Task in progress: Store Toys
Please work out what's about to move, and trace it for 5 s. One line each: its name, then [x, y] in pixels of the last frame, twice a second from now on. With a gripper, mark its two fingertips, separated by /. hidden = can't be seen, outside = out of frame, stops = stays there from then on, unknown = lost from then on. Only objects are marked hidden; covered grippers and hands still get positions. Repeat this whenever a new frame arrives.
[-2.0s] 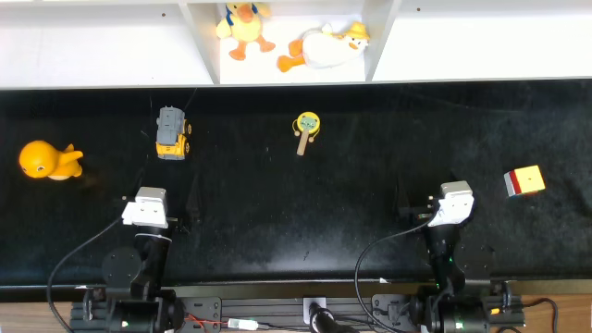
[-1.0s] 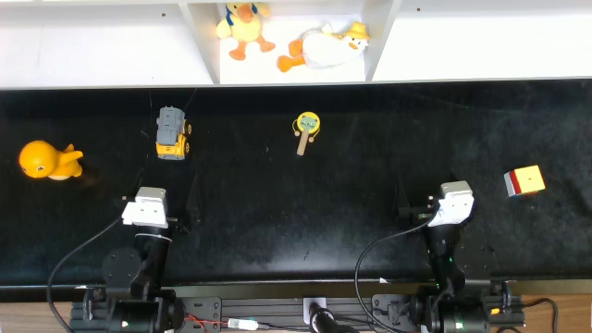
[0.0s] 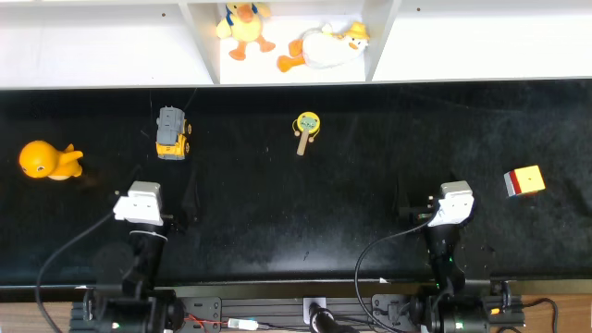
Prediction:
orange dinosaur toy: [50, 161] [50, 161] [50, 161] [50, 161] [50, 161] [50, 161] [50, 161] [50, 161] [50, 161] [49, 154] [47, 130]
robot's left gripper: [144, 166]/[195, 172] [104, 146]/[159, 147] [66, 161]/[123, 157] [51, 181]/[105, 168] [37, 194]/[89, 175] [27, 185]/[75, 160] [5, 189]/[53, 160] [8, 189]/[60, 170] [10, 170]/[60, 158] [37, 162]/[52, 158] [32, 126]/[42, 124]

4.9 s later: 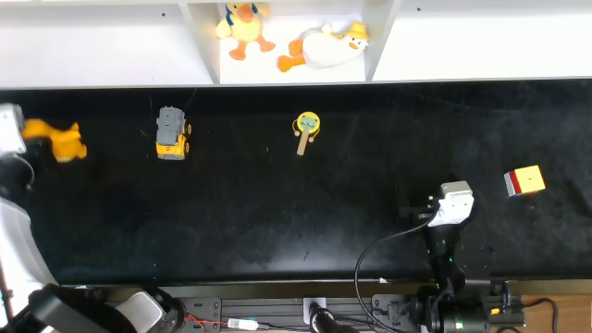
orange dinosaur toy: [49, 141] [41, 88] [45, 72] [47, 64] [49, 63] [55, 60] stops
robot's left gripper: [40, 143]/[49, 141] [29, 89]/[39, 87] [34, 72]/[44, 70] [35, 65]/[46, 63] [37, 65]/[49, 62] [45, 61]/[56, 58] [42, 56]/[54, 53] [39, 57]/[68, 50] [36, 65]/[83, 54] [21, 63]/[73, 52] [80, 148]/[127, 136]

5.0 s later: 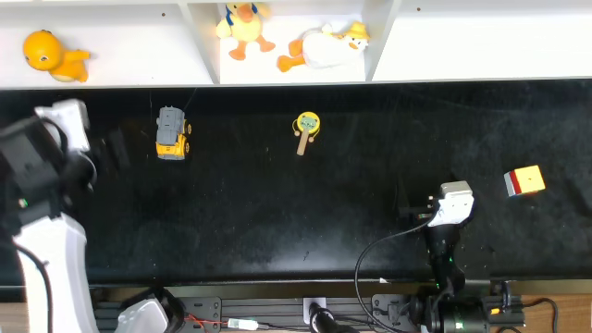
gray and yellow toy truck: [172, 133] [172, 133] [172, 133] [172, 133] [171, 133] [166, 134] [160, 129] [153, 99] [149, 73] [151, 65] [153, 57]
robot's left gripper: [80, 148]/[127, 136] [143, 147]/[187, 144] [153, 143]/[194, 139] [155, 141]/[187, 140] [159, 140]/[181, 139] [148, 138]/[172, 138] [144, 126]/[166, 126] [133, 101]/[157, 102] [130, 58]/[153, 59] [138, 54]/[160, 54] [135, 70]/[173, 68]

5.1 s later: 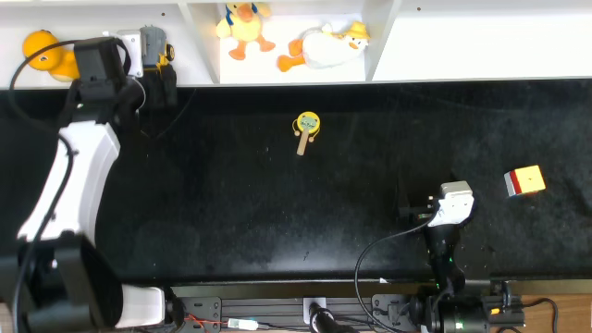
robot's left gripper: [132, 77]/[174, 74] [125, 121]/[174, 118] [137, 150]/[189, 152] [143, 170]/[193, 172] stops
robot's right gripper: [399, 178]/[450, 172] [399, 178]/[450, 172] [399, 178]/[450, 172] [399, 178]/[450, 172] [399, 178]/[450, 172] [402, 178]/[453, 172] [393, 180]/[439, 188] [366, 162]/[414, 172] [364, 160]/[412, 174] [329, 146]/[376, 156] [293, 142]/[338, 149]

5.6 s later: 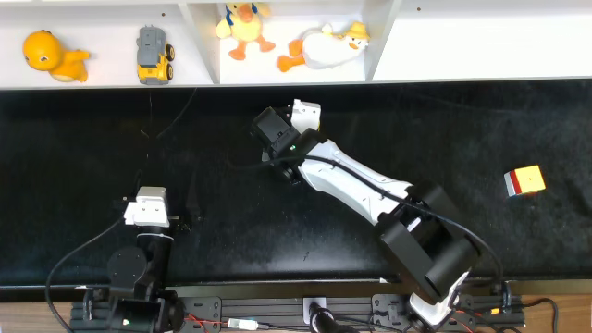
yellow rattle drum: [306, 130] hidden hidden hidden [383, 150] [428, 127] hidden hidden [412, 38] stops
robot's right gripper: [281, 145]/[322, 150] [294, 145]/[315, 148] [303, 148]/[312, 149] [314, 157]/[318, 157] [375, 175]/[380, 176] [421, 158]/[426, 159] [439, 94]/[444, 94] [424, 69]/[429, 69] [413, 61]/[417, 61] [405, 60]/[417, 59] [406, 79]/[432, 78]

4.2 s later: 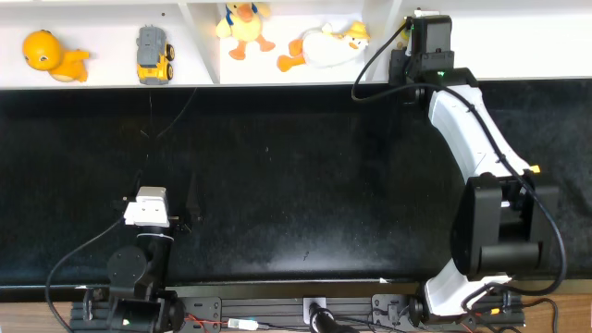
robot's right gripper: [410, 59]/[415, 59] [403, 62]/[419, 62] [404, 104]/[451, 103] [415, 157]/[467, 157] [416, 157]/[468, 157] [434, 158]/[488, 157] [478, 167]/[532, 164] [508, 192]/[561, 192] [522, 209]/[574, 208] [520, 195]/[571, 193] [512, 192]/[560, 191]

